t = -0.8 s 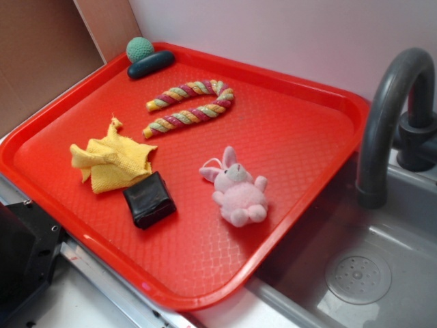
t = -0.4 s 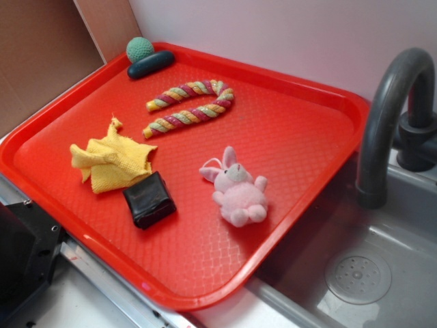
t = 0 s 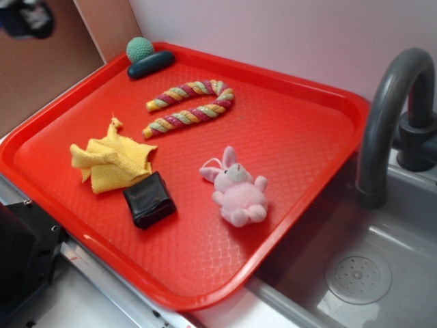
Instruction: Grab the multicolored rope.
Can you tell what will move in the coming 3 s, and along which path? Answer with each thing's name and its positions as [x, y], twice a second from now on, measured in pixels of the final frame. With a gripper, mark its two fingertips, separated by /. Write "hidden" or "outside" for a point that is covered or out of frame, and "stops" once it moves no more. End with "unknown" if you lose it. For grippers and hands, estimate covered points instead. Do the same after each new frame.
multicolored twisted rope: [191, 107] [191, 107] [191, 107] [191, 107] [190, 109] [158, 95] [139, 86]
black robot gripper: [41, 36]/[3, 19] [122, 61]/[80, 41] [188, 95]/[145, 71] [206, 133]/[169, 106] [206, 131]/[184, 114] [174, 104]/[150, 94] [154, 87]/[130, 81]

